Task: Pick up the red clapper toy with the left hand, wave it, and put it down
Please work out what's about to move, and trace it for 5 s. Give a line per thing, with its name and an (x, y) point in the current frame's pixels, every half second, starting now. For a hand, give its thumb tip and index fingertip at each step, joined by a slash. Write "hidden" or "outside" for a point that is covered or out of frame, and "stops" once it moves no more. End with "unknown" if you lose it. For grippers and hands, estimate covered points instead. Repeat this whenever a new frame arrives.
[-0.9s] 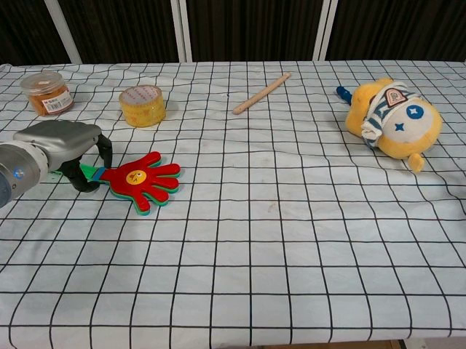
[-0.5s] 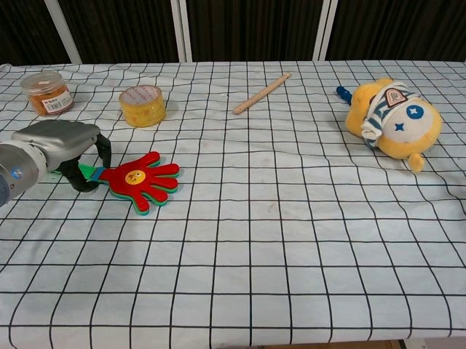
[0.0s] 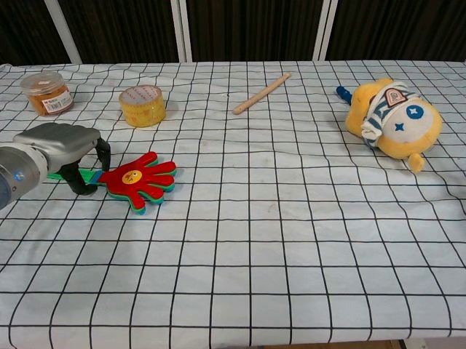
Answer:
red hand-shaped clapper toy with green handle: (113, 179) (115, 178) (119, 175) (128, 161) (144, 141) (149, 133) (159, 118) (167, 86) hidden (66, 92) (84, 64)
left robot hand: (96, 188)/(106, 170) (97, 187)/(107, 168) (102, 183)/(111, 164) (114, 171)/(120, 151) (134, 156)/(137, 134) (139, 150)/(142, 127) (148, 135)/(151, 110) (157, 105)/(159, 76) outside (59, 108)/(56, 81) (80, 82)/(74, 55)

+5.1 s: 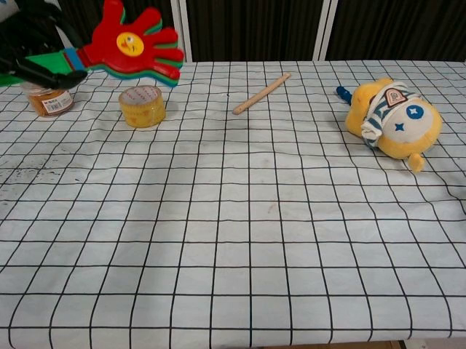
red hand-shaped clapper toy with green handle: (90, 55) hidden (66, 40) (51, 113) hidden (103, 19) (108, 95) (134, 126) (119, 146) (118, 170) (118, 174)
left robot hand: (87, 73)/(80, 47) outside (62, 61)/(56, 30) (44, 127)/(42, 103) outside (96, 41)/(89, 14) (100, 110)/(100, 84) (122, 140)/(128, 116) (105, 161)/(119, 134) (82, 173)/(110, 108) outside

